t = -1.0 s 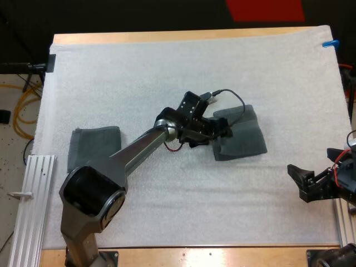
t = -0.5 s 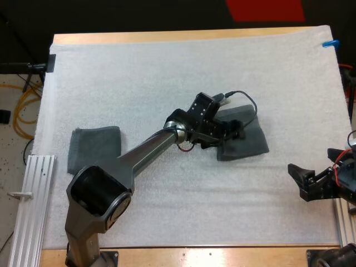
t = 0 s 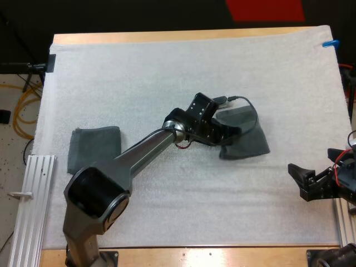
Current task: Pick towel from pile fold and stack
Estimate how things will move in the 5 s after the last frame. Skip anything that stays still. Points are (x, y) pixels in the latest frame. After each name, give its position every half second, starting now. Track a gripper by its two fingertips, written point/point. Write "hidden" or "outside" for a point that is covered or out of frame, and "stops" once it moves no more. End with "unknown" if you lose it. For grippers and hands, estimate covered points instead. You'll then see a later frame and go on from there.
folded dark gray towel: (242, 133) (184, 132) (124, 134) (101, 138) (94, 144) (91, 147) stops
robot's left gripper: (238, 139)/(239, 139) (164, 124)/(165, 124) (111, 126)/(113, 126) (90, 128)/(92, 128) (83, 143)/(92, 143) (59, 142)/(71, 143) (74, 125)/(88, 124) (73, 122)/(88, 122) (67, 125)/(83, 127) (52, 165)/(70, 166) (56, 223)/(73, 225)
robot's right gripper: (289, 170)/(324, 146) (275, 173)/(305, 149) (254, 174)/(276, 148) (248, 173)/(268, 148) (244, 168)/(262, 141) (244, 168)/(262, 141) (243, 163)/(262, 136) (259, 127)/(288, 110) (323, 132)/outside (343, 163)/outside (339, 199)/outside

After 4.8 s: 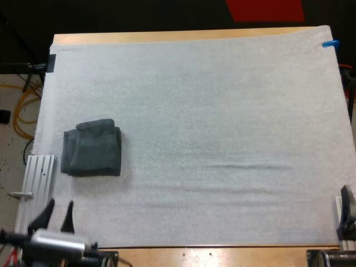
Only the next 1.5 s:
robot's left gripper: (50, 206)/(68, 208) (63, 233)/(78, 234) (71, 193)/(86, 195) (81, 190)/(95, 191)
robot's right gripper: (343, 191)/outside (333, 199)/outside (325, 190)/outside (317, 191)/outside

